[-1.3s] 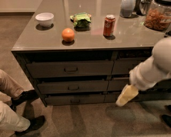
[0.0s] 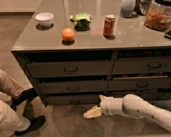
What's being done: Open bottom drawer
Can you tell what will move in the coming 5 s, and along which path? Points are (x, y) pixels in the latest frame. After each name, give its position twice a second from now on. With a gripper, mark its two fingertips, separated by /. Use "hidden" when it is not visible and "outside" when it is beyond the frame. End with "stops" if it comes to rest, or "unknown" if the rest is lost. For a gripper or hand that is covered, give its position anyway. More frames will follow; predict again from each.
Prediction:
robot gripper: (85, 116)/(100, 96) (84, 116)/(99, 96) (82, 114)/(96, 95) (80, 112)/(91, 95) (76, 112)/(87, 96) (77, 111)/(87, 95) (78, 108)/(88, 93) (79, 107)/(88, 93) (79, 106)/(88, 93) stops

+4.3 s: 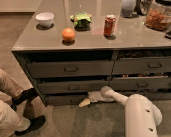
dark gray drawer with metal handle: (75, 99) (75, 99) (75, 99) (75, 99) (75, 99) (75, 100) (75, 101) (75, 102) stops
robot gripper: (80, 106)/(88, 93) (80, 106)/(89, 93) (81, 107)/(89, 94) (81, 106)/(89, 93) (80, 105)/(88, 93) (81, 103)/(86, 95) (82, 102)/(83, 97) (82, 103)/(83, 99) (83, 104)/(84, 101) stops

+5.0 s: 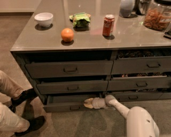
robot gripper: (84, 104)/(85, 101) (86, 110)/(87, 100) (87, 116)/(90, 96) (86, 114)/(88, 95) (85, 113)/(86, 94) (86, 115)/(88, 96) (89, 117)/(90, 97) (89, 113)/(89, 102) (89, 113)/(89, 105) (92, 118)/(91, 102) (94, 121)/(93, 102)

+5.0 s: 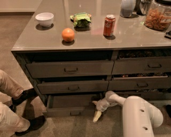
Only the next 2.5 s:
dark gray drawer with metal handle: (75, 106) (75, 106) (75, 109) (75, 111) (75, 112) (75, 113)
robot gripper: (94, 121)/(93, 102) (93, 120)/(92, 106) (94, 121)/(93, 110) (95, 123)/(94, 111) (97, 124)/(95, 106) (98, 124)/(95, 103)

